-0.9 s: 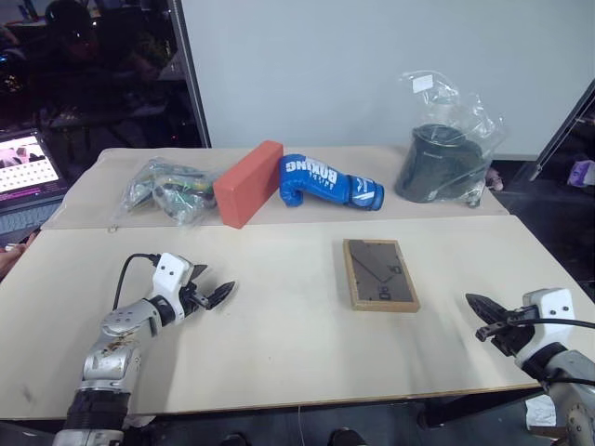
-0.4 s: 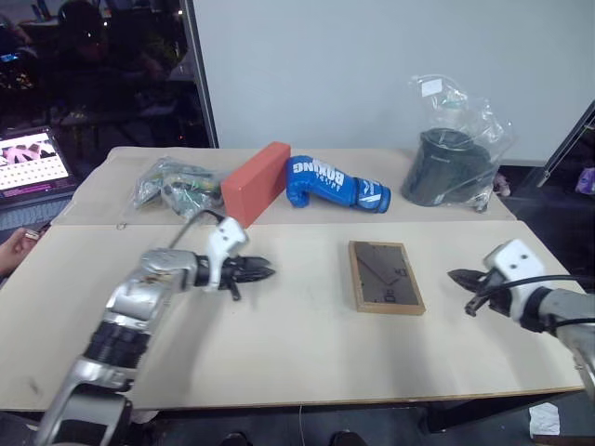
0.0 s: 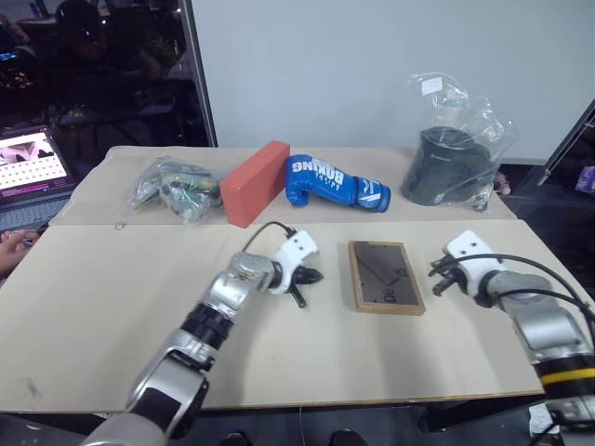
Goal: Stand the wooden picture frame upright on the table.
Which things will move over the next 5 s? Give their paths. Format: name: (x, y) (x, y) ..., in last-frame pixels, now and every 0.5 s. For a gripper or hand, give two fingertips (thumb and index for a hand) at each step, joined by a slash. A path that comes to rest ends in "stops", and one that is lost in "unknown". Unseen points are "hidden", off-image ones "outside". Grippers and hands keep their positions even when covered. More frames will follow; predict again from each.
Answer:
wooden picture frame: (386, 277) (356, 277) (304, 295) (289, 303) (294, 304) (293, 303) (279, 301) (288, 288) (291, 273) (280, 258) (274, 245)
left gripper: (324, 277)/(321, 274) (338, 282)/(337, 279) (277, 298)/(276, 295) (238, 299)/(236, 296) (254, 316)/(251, 314) (304, 319)/(298, 321) (294, 324)/(289, 327) (296, 323)/(292, 325) (295, 311)/(291, 313) (283, 296)/(281, 299) (278, 282)/(276, 286)
right gripper: (430, 266)/(432, 263) (378, 275)/(380, 272) (335, 300)/(336, 297) (333, 303)/(333, 301) (344, 302)/(345, 299) (329, 310)/(330, 307) (334, 307)/(335, 304) (311, 282)/(316, 265) (291, 285)/(302, 254) (295, 295)/(302, 255) (320, 273)/(329, 233)
human hand: (20, 237)/(38, 234) (17, 233)/(27, 237) (5, 250)/(10, 254) (5, 251)/(10, 255) (7, 245)/(13, 249) (28, 228)/(45, 234) (15, 234)/(33, 230) (10, 234)/(26, 230) (13, 236)/(28, 232) (14, 228)/(35, 228) (19, 234)/(36, 234)

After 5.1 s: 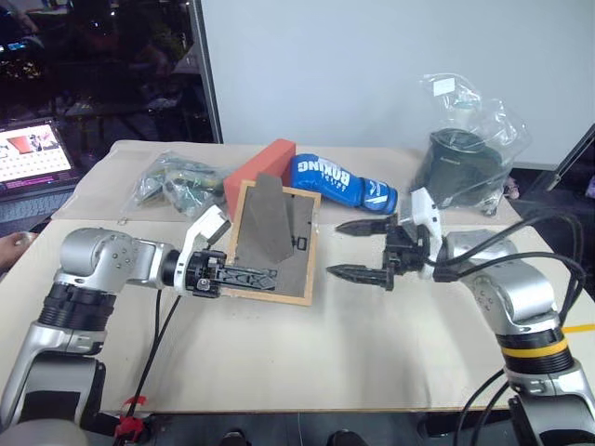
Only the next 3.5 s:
wooden picture frame: (272, 242) (277, 251) (284, 264) (308, 241) (339, 210) (351, 209) (347, 232) (348, 241)
left gripper: (277, 280)/(275, 283) (283, 282)/(281, 285) (290, 294)/(287, 296) (281, 293)/(278, 282) (269, 291)/(265, 263) (268, 303)/(261, 271) stops
right gripper: (325, 269)/(335, 229) (342, 212)/(333, 248) (322, 213)/(322, 236) (327, 228)/(331, 236) (338, 238)/(343, 238) (341, 254)/(347, 249) (335, 278)/(342, 273) (336, 288)/(342, 282)

